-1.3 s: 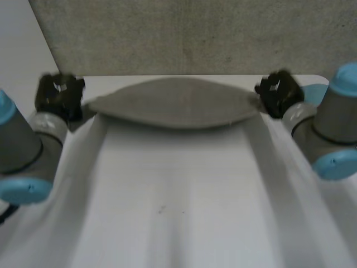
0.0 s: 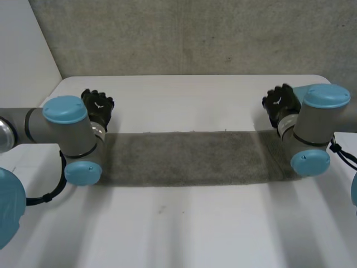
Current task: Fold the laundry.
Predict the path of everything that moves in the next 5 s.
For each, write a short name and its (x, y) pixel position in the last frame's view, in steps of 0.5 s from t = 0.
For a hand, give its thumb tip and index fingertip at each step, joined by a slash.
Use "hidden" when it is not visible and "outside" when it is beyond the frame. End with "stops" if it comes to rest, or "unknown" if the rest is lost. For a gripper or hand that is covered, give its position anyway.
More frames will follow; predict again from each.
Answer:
grey towel: (194, 159) (194, 159) (200, 160) (213, 165) (211, 163) (207, 169) (209, 169) (209, 169) (208, 168) (207, 169) (205, 173)
left robot hand: (104, 135)/(112, 104) (104, 155)/(115, 113) (104, 166)/(115, 118) (103, 165)/(114, 116) (102, 164)/(113, 114) (110, 159)/(122, 107) (139, 167)/(157, 116) (189, 181)/(207, 137) (148, 166)/(154, 129) (133, 165)/(139, 120) (136, 157)/(143, 104)
right robot hand: (276, 127)/(264, 103) (290, 158)/(277, 130) (291, 166)/(278, 139) (274, 139)/(261, 121) (202, 140)/(187, 125) (196, 163)/(183, 145) (270, 191)/(258, 163) (265, 203)/(249, 169) (258, 197)/(244, 170) (217, 191)/(206, 169) (211, 183)/(197, 151)

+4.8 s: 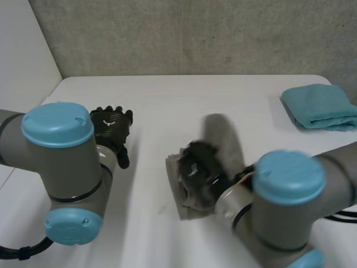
grey towel: (206, 170) (204, 178) (204, 178) (203, 178) (202, 178) (201, 179) (201, 177) (213, 150) (286, 63) (326, 94) (326, 95)
left robot hand: (124, 165)/(130, 114) (153, 146)/(162, 89) (189, 199)/(194, 150) (178, 182)/(189, 126) (168, 165)/(185, 103) (160, 158)/(180, 93) (155, 166)/(175, 103) (154, 166)/(173, 104) (155, 161)/(173, 100) (153, 166)/(169, 108) (156, 149)/(172, 89)
right robot hand: (192, 187)/(183, 167) (239, 178)/(218, 127) (236, 189)/(218, 147) (238, 199)/(217, 154) (241, 209)/(216, 162) (238, 215)/(213, 168) (230, 209)/(208, 171) (239, 162)/(223, 141) (310, 68)/(298, 47) (350, 113)/(346, 94) outside

